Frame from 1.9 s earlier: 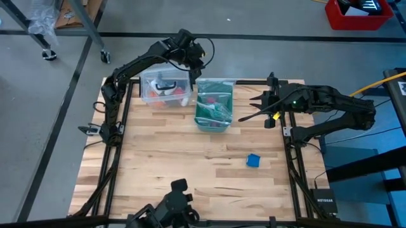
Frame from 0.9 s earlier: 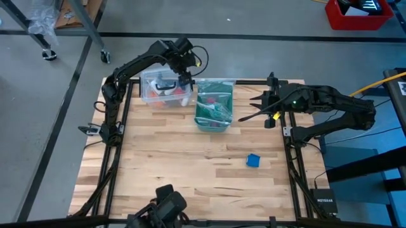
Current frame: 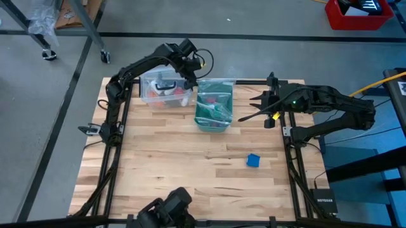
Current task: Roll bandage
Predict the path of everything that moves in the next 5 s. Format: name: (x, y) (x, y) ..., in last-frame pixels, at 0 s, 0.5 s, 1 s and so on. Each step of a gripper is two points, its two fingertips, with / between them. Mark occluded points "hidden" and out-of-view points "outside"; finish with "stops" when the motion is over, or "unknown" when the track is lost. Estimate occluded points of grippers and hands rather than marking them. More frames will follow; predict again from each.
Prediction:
clear zip bag: (215, 94) (216, 94) (216, 94) (214, 90) (211, 91) (208, 98) (208, 103) stops
robot's left gripper: (197, 79)/(198, 85) (200, 84)/(200, 87) (201, 86)/(201, 86) (196, 75)/(196, 75) (189, 81)/(189, 81) (184, 104)/(184, 104) (191, 115)/(191, 115) (194, 115)/(194, 115) stops
robot's right gripper: (250, 104)/(250, 100) (250, 104)/(250, 100) (250, 104)/(250, 100) (244, 102)/(245, 98) (228, 99)/(229, 95) (210, 103)/(210, 98) (196, 116)/(195, 112) (196, 119)/(195, 114) stops

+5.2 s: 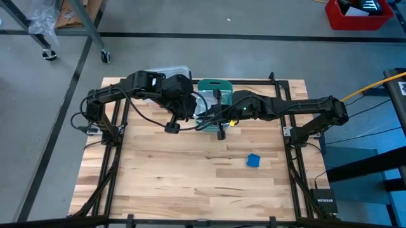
clear zip bag: (209, 104) (209, 104) (208, 104) (207, 104) (208, 104) (208, 104) (208, 104) (208, 105) (214, 106) (249, 106) (240, 120)
robot's left gripper: (194, 118)/(194, 118) (192, 119)/(192, 119) (190, 117)/(190, 117) (190, 117)/(190, 117) (193, 116)/(193, 116) (193, 117)/(192, 117) (191, 117)/(191, 117) (191, 116)/(191, 116) (193, 109)/(192, 110) (156, 93)/(156, 94) (149, 104)/(149, 105)
robot's right gripper: (197, 116)/(197, 116) (198, 117)/(198, 116) (199, 120)/(199, 119) (198, 120)/(198, 116) (198, 119)/(198, 114) (198, 117)/(198, 116) (198, 118)/(198, 117) (200, 121)/(200, 120) (212, 115)/(212, 115) (256, 99)/(256, 99) (282, 109)/(282, 109)

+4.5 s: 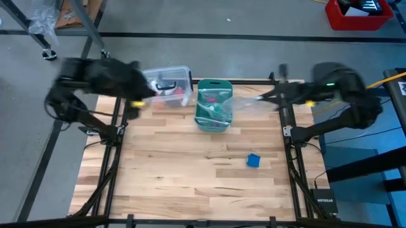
clear zip bag: (249, 106) (240, 120) (231, 135) (224, 143) (221, 142) (218, 141) (218, 142) stops
robot's left gripper: (156, 93)/(156, 94) (149, 104)/(149, 105) (194, 137)/(194, 138) (218, 136)/(217, 141) (220, 135)/(220, 143) (220, 134)/(220, 137) (220, 139)/(220, 139) (219, 141)/(219, 141) stops
robot's right gripper: (256, 99)/(256, 99) (282, 109)/(282, 109) (247, 132)/(247, 132) (232, 136)/(232, 136) (226, 135)/(226, 135) (225, 135)/(225, 135) (226, 136)/(225, 133) (226, 137)/(225, 132) (226, 138)/(226, 136) stops

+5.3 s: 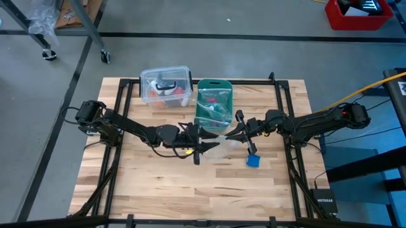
robot's left gripper: (219, 137)/(220, 144) (220, 129)/(220, 135) (220, 130)/(220, 133) (220, 131)/(220, 132) (220, 132)/(220, 132) (220, 130)/(220, 130) (220, 129)/(220, 132) (220, 129)/(220, 136) (220, 126)/(221, 133) (220, 127)/(221, 130) (220, 127)/(220, 129)

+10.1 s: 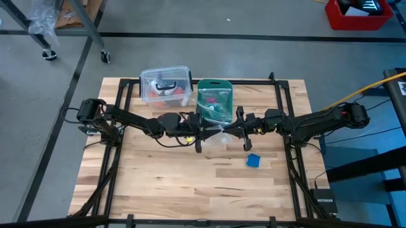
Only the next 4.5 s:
clear zip bag: (216, 136) (215, 135) (215, 135) (215, 134) (215, 134) (213, 135) (211, 136) (211, 136) (211, 137) (208, 148)
robot's left gripper: (221, 127)/(221, 131) (221, 124)/(221, 128) (221, 125)/(221, 127) (221, 126)/(221, 126) (221, 121)/(221, 121) (220, 119)/(220, 119) (220, 119)/(220, 119) (220, 120)/(220, 120) (221, 126)/(221, 126) (220, 142)/(220, 142)
robot's right gripper: (223, 130)/(222, 128) (222, 128)/(221, 127) (221, 128)/(221, 127) (221, 128)/(221, 127) (221, 130)/(221, 129) (222, 141)/(222, 140) (226, 149)/(226, 148) (227, 150)/(227, 149) (227, 151)/(223, 144) (224, 145)/(221, 137)

